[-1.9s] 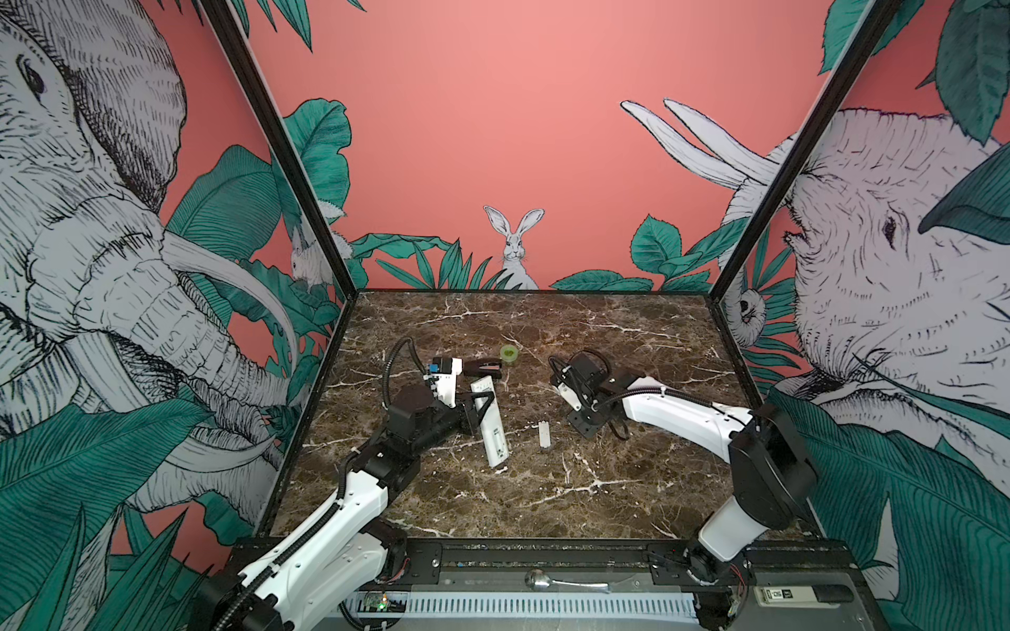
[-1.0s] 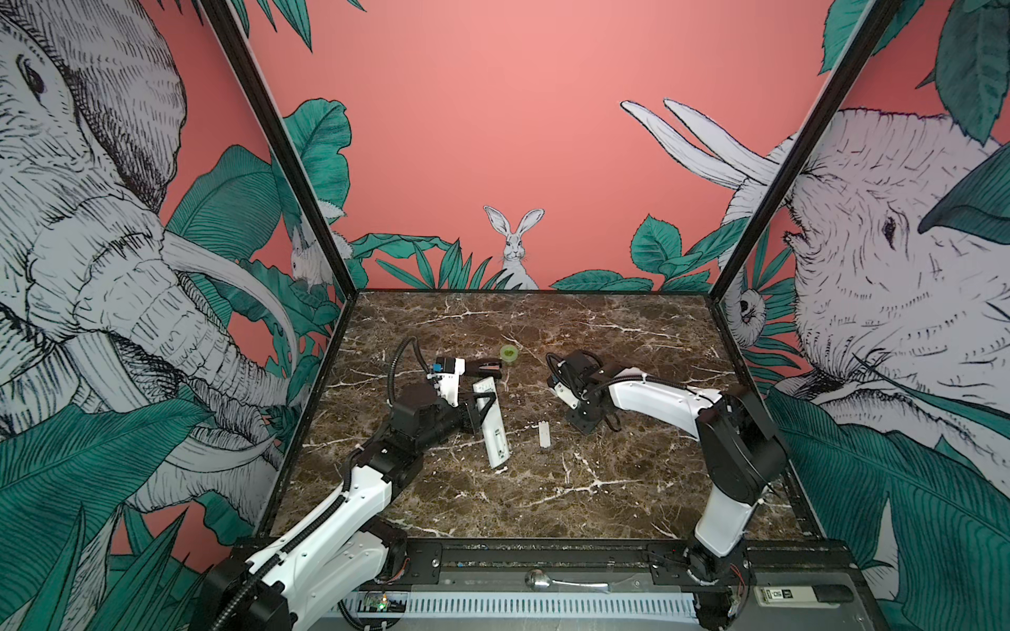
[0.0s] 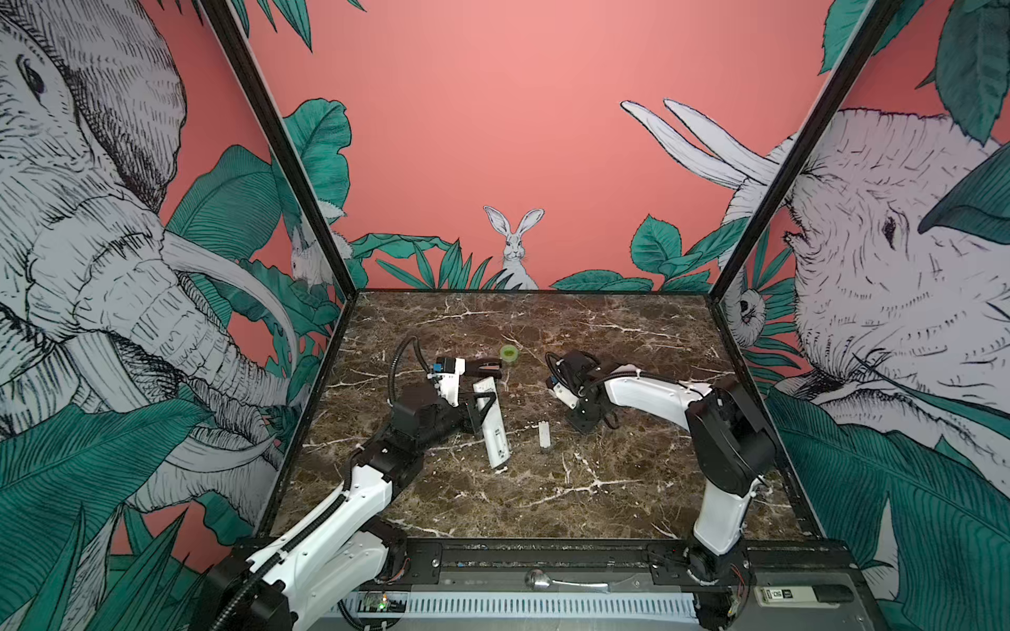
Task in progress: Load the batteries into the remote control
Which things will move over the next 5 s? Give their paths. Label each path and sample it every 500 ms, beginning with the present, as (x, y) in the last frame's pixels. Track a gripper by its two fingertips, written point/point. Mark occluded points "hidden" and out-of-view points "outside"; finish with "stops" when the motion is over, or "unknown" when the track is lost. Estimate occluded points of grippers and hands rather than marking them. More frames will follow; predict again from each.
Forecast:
robot's right gripper: (578, 426)/(586, 418) (578, 429)/(584, 422) (578, 429)/(581, 426) (574, 436)/(577, 434) (575, 439)/(582, 433) (579, 440)/(585, 435) (579, 439)/(583, 436) (578, 439)/(580, 437) (563, 427)/(566, 424) (543, 423)/(546, 420) (521, 420)/(524, 417)

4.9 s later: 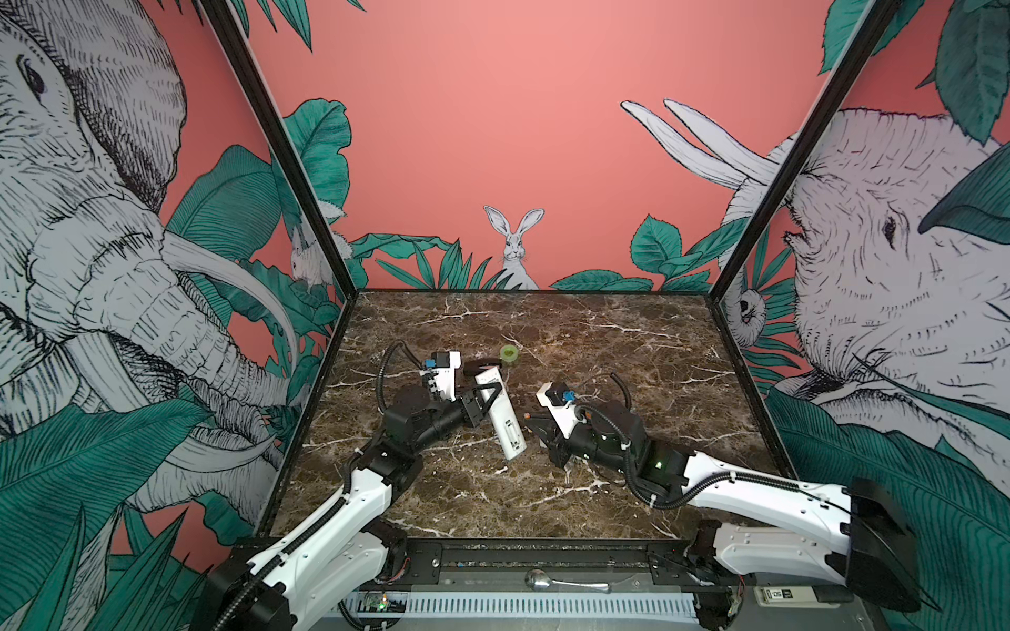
robot's right gripper: (525, 422)/(527, 418) (515, 419)/(517, 416) (512, 421)/(515, 418) (510, 422)/(512, 419) (509, 424)/(511, 421) (508, 424)/(510, 421) (507, 427)/(510, 424) (507, 427)/(509, 424) (505, 427)/(508, 423) (503, 429)/(510, 421) (503, 437)/(512, 426)

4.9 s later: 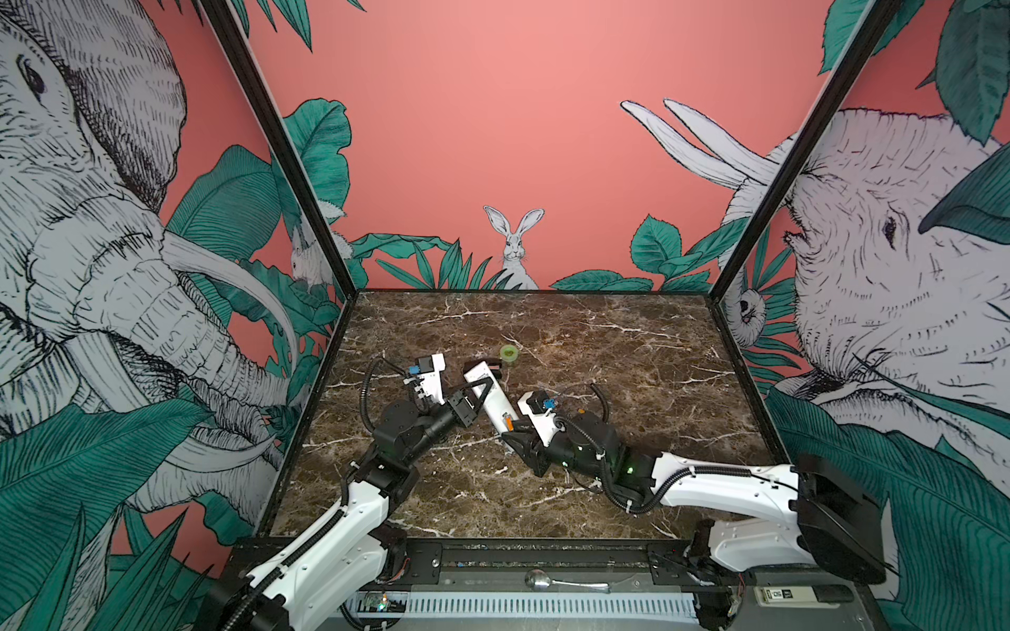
orange battery: (510, 426) (511, 428) (511, 430) (513, 436) (514, 445) (516, 450) (516, 452) (516, 453) (516, 453) (515, 453) hidden
robot's right gripper: (503, 435)/(512, 425) (504, 439)/(514, 426) (507, 441)/(518, 427) (520, 442)/(529, 424) (526, 442)/(528, 425) (522, 446)/(523, 432) (518, 448)/(519, 435) stops

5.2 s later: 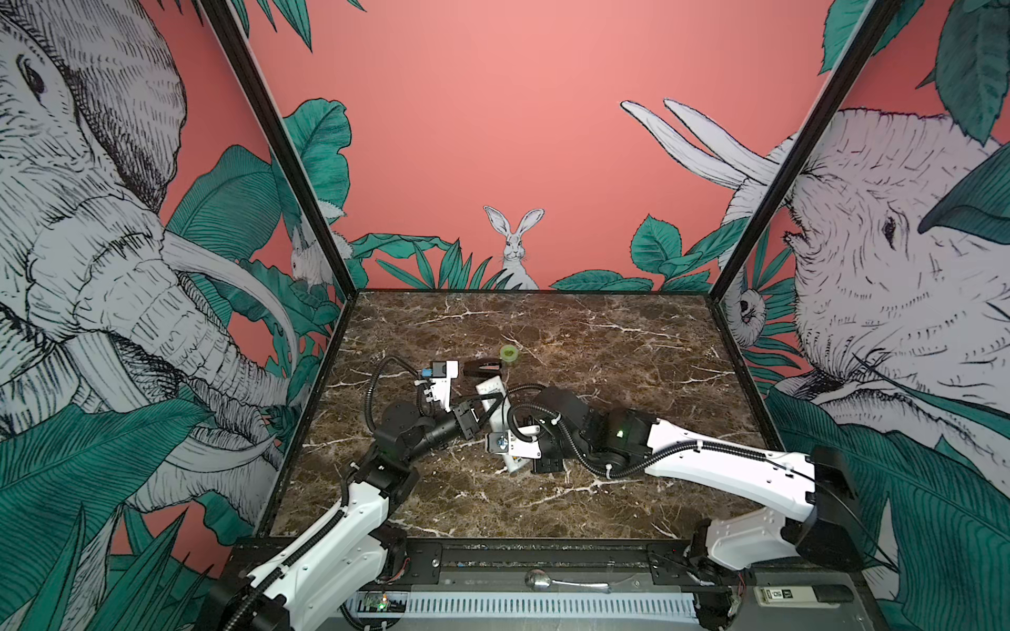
robot's right gripper: (513, 447)/(512, 441) (514, 449)/(514, 436) (532, 435)/(537, 412) (566, 409)/(585, 385) (579, 416)/(602, 398) (585, 425)/(608, 410) (584, 420)/(601, 409) (584, 420)/(595, 413) (586, 422)/(594, 416) stops

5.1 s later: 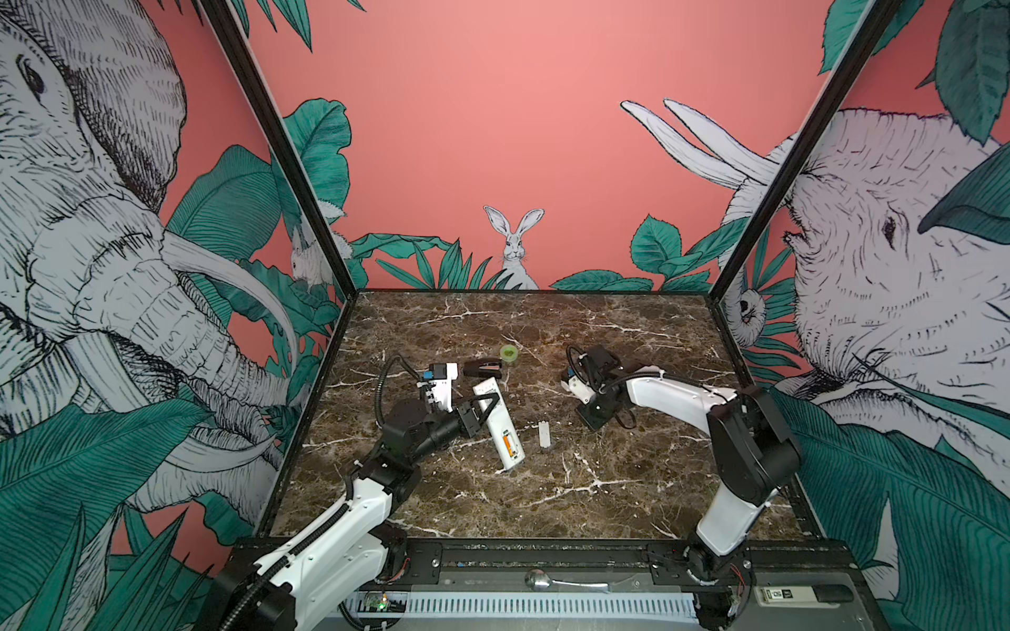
orange battery: hidden (563, 402) (551, 406) (530, 413) (515, 422) (509, 429) (507, 433) (507, 437) stops
robot's left gripper: (494, 397)/(498, 397) (491, 396)/(494, 395) (483, 404)/(486, 403) (479, 404)/(483, 402) stops
robot's right gripper: (585, 422)/(587, 420) (571, 416)/(573, 413) (556, 413)/(559, 411) (533, 422)/(536, 419) (519, 432)/(521, 429) (515, 439)/(517, 436) (512, 442)/(514, 439) (513, 446)/(515, 443) stops

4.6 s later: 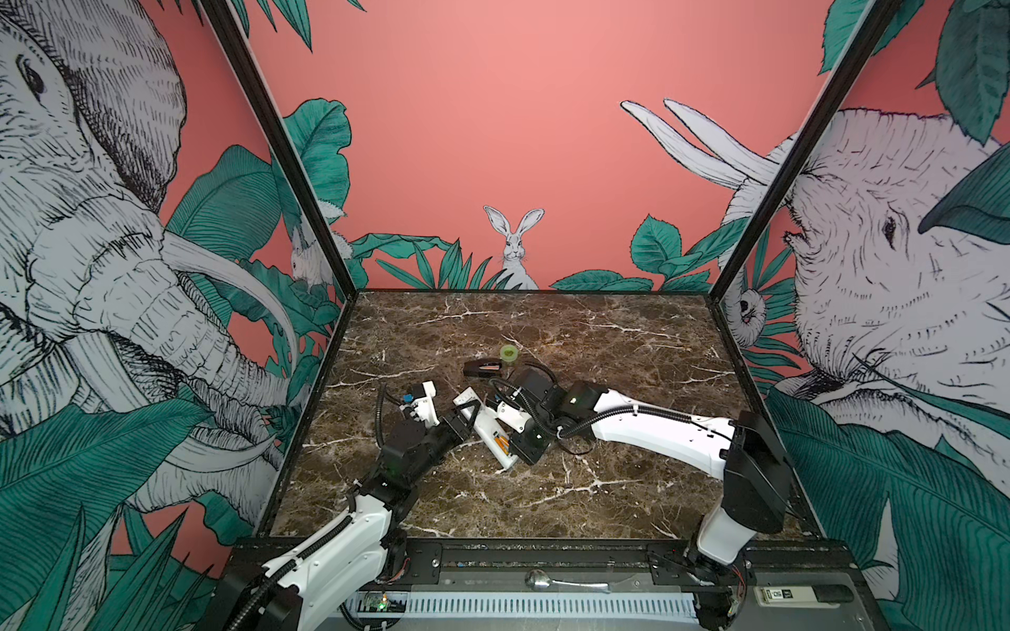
white remote control: (486, 428) (485, 428) (484, 429) (483, 429) (484, 430) (484, 432) (487, 433) (497, 436) (507, 439) stops
orange battery: (500, 446) (499, 447) (499, 448) (499, 448) (499, 449) hidden hidden hidden (516, 464) hidden hidden
orange battery: (503, 443) (503, 444) (503, 445) (502, 445) (502, 446) hidden hidden hidden (522, 464) hidden hidden
robot's left gripper: (475, 405)/(478, 402) (475, 406)/(478, 404) (474, 406)/(477, 404) (474, 407)/(477, 404) (475, 407)/(478, 405) (477, 408)/(480, 406) (479, 410)/(482, 408) (490, 406)/(493, 404) (503, 411)/(506, 409) stops
robot's right gripper: (512, 451)/(514, 448) (512, 452)/(514, 449) (511, 453)/(514, 449) (509, 454)/(514, 448) (507, 455)/(515, 445) (504, 457)/(518, 440) (498, 460)/(511, 437) (524, 471)/(530, 445) (531, 469)/(533, 446) (529, 480)/(528, 460) (529, 482)/(528, 465)

